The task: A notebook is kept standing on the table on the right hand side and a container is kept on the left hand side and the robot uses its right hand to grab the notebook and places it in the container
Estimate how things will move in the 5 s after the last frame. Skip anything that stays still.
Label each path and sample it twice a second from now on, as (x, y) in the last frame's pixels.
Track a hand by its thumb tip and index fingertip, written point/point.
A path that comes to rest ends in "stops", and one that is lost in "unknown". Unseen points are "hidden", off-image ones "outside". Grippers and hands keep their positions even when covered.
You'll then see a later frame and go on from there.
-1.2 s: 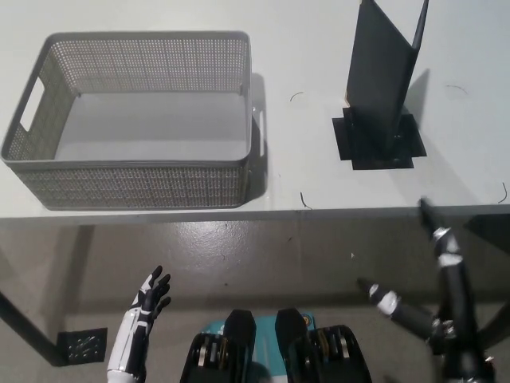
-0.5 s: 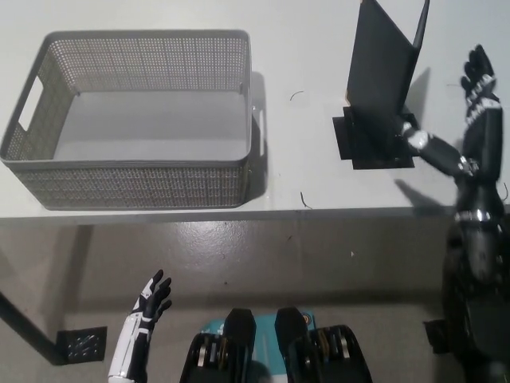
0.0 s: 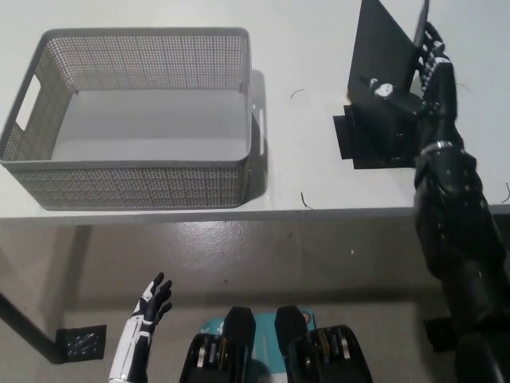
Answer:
black notebook: (384, 69) (383, 65) (371, 91) (374, 41) (273, 0) (148, 15) (162, 57) (185, 109) (175, 140) stops
left robot hand: (171, 305)/(162, 274) (171, 306)/(161, 274) (169, 305)/(159, 274) (168, 308)/(159, 277) (168, 312)/(159, 280) (168, 311)/(158, 280) (169, 308)/(159, 277) (170, 308)/(160, 278) (170, 312)/(160, 280) (171, 316)/(161, 284) (171, 318)/(161, 286)
right robot hand: (362, 79)/(426, 22) (359, 63)/(403, 30) (371, 77)/(401, 49) (383, 34)/(393, 21) (288, 0)/(303, 0) (152, 0)/(179, 0) (145, 0)/(183, 0) (194, 0)/(244, 0) (306, 14)/(350, 0) (410, 112)/(459, 78) (451, 229)/(507, 194)

